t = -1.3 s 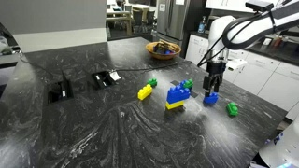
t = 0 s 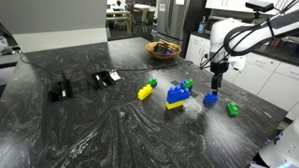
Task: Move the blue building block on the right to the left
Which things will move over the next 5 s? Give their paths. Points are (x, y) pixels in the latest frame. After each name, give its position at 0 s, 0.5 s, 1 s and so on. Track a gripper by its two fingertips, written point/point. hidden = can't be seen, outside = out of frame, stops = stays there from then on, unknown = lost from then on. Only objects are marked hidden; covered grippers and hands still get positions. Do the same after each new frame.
blue building block: (211, 98) (211, 98) (211, 98) (211, 99) (211, 99) (211, 95) (214, 90) (217, 93) (214, 98) (214, 100) (215, 102)
black robot gripper: (214, 95)/(216, 91) (215, 95)/(216, 92) (217, 100)/(215, 95) (216, 102)/(214, 97) (215, 101)/(214, 97) (213, 96)/(213, 93) (216, 91)/(217, 88) (218, 94)/(219, 91) (214, 99)/(216, 97) (214, 100)/(217, 97) (214, 102)/(217, 99)

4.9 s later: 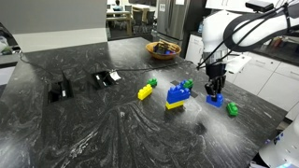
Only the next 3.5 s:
blue building block: (214, 100) (215, 105) (216, 109) (210, 113) (205, 115) (205, 117) (202, 120) (201, 122)
black robot gripper: (214, 100)/(217, 98) (215, 105)/(218, 103) (215, 110)/(218, 107) (208, 114)/(213, 112) (202, 115)/(208, 114) (199, 116)/(211, 115) (195, 115)/(213, 114) (192, 114)/(215, 113)

